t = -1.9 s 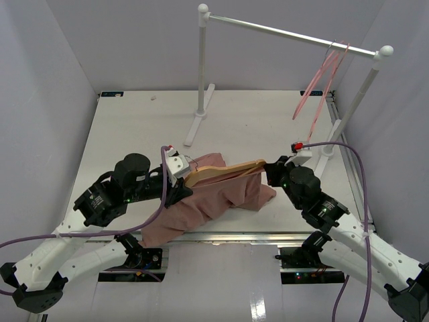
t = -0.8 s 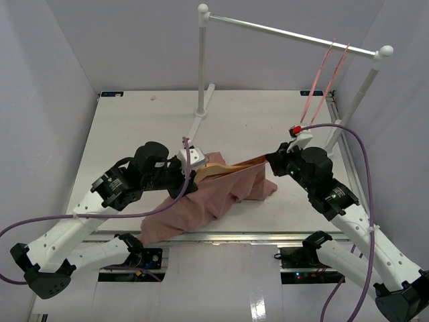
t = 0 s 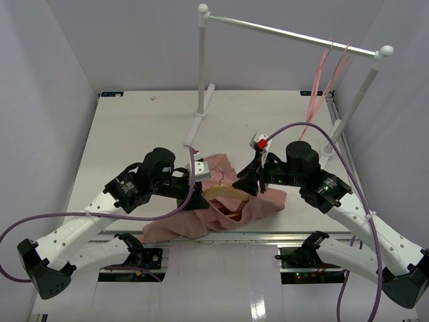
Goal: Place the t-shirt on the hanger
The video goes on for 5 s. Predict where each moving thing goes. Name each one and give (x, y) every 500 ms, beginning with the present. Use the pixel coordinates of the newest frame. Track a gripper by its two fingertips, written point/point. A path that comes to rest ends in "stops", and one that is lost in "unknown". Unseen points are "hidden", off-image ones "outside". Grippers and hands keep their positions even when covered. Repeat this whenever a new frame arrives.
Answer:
pink t-shirt: (211, 207) (214, 209) (219, 211) (223, 209) (228, 204) (231, 203) (233, 203) (235, 203) (235, 200) (237, 201) (230, 206)
wooden hanger: (224, 197) (223, 199) (224, 197) (229, 193) (235, 181) (239, 175) (239, 176) (237, 177) (230, 169) (222, 166) (226, 175)
robot's left gripper: (208, 202)/(209, 205) (209, 204)/(209, 207) (211, 204)/(211, 207) (200, 171)/(205, 181) (183, 164)/(192, 175) (181, 171)/(181, 171) (175, 167)/(175, 167) (178, 162)/(178, 162) (164, 147)/(180, 159) (196, 156)/(204, 175) (210, 184)/(210, 185)
robot's right gripper: (232, 185)/(235, 176) (223, 195)/(223, 179) (216, 196)/(215, 185) (219, 186)/(219, 184) (224, 179)/(225, 176) (229, 169)/(230, 167) (232, 173)/(233, 170) (232, 182)/(232, 179) (225, 159)/(226, 156) (217, 167)/(217, 165) (216, 179)/(216, 176)

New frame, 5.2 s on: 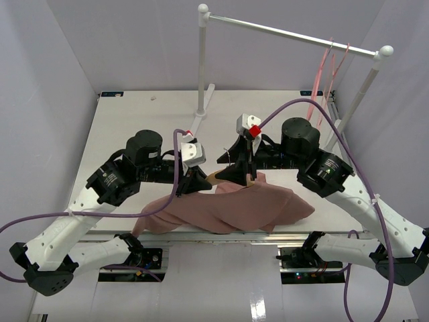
pink t-shirt: (227, 208) (223, 208) (223, 210) (224, 212) (230, 205) (238, 194) (244, 176) (249, 152) (242, 134) (241, 125) (242, 119)
wooden hanger: (227, 179) (225, 182) (223, 184) (221, 185) (227, 174) (236, 157) (240, 132) (241, 101) (243, 76) (248, 71) (253, 71)
robot's left gripper: (212, 184)/(212, 186) (212, 186)/(213, 188) (209, 188)/(209, 190) (208, 189)/(208, 191) (206, 188)/(207, 190) (185, 136)/(205, 153) (183, 149)/(204, 159) (180, 150)/(202, 159) (175, 153)/(197, 161) (176, 158)/(198, 166) (179, 161)/(200, 169)
robot's right gripper: (214, 175)/(216, 162) (210, 156)/(210, 156) (214, 163)/(216, 145) (228, 196)/(229, 179) (228, 196)/(228, 193) (243, 178)/(244, 176) (261, 148)/(264, 147) (244, 98)/(247, 98) (240, 81)/(242, 82) (248, 69)/(251, 69) (250, 71)/(252, 71)

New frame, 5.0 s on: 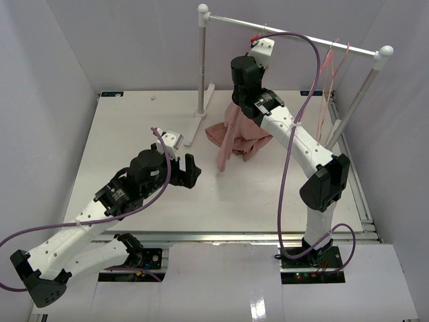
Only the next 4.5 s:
pink t-shirt: (242, 119) (242, 119) (240, 117) (238, 114) (240, 105) (245, 100) (246, 102) stops
wooden hanger: (253, 71) (252, 74) (249, 77) (250, 74) (253, 63) (261, 61) (261, 64) stops
robot's left gripper: (179, 161)/(200, 169) (180, 162)/(201, 170) (180, 163)/(201, 171) (180, 163)/(201, 171) (181, 164)/(202, 172) (183, 164)/(204, 173) (184, 165)/(204, 174) (186, 165)/(205, 175) (206, 152)/(223, 163) (204, 156)/(222, 166)
robot's right gripper: (250, 69)/(252, 70) (249, 75)/(251, 75) (247, 78)/(249, 79) (243, 79)/(246, 79) (248, 64)/(251, 64) (259, 61)/(261, 61) (255, 64)/(257, 64) (247, 55)/(271, 62) (264, 91)/(290, 93) (253, 154)/(274, 148)

